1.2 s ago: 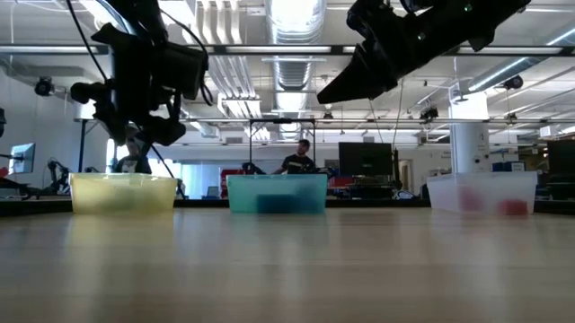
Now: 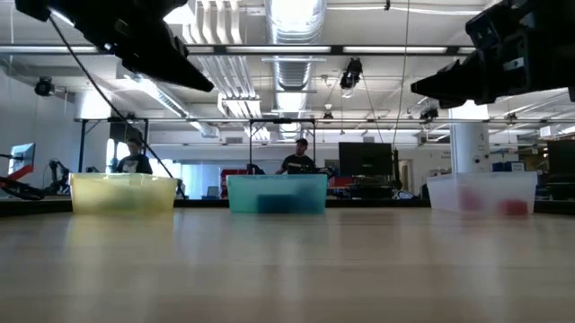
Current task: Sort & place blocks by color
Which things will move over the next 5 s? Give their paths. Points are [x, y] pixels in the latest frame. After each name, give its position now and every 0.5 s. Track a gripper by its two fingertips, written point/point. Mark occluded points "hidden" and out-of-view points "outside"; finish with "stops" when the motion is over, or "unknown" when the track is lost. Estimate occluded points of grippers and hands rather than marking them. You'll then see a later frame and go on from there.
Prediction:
robot's left gripper: [210, 85]/[210, 85] [163, 77]/[163, 77] [145, 83]/[145, 83] [141, 89]/[141, 89] [142, 94]/[142, 94] stops
robot's right gripper: [416, 80]/[412, 82] [438, 75]/[434, 77] [442, 71]/[438, 74] [454, 60]/[451, 62] stops

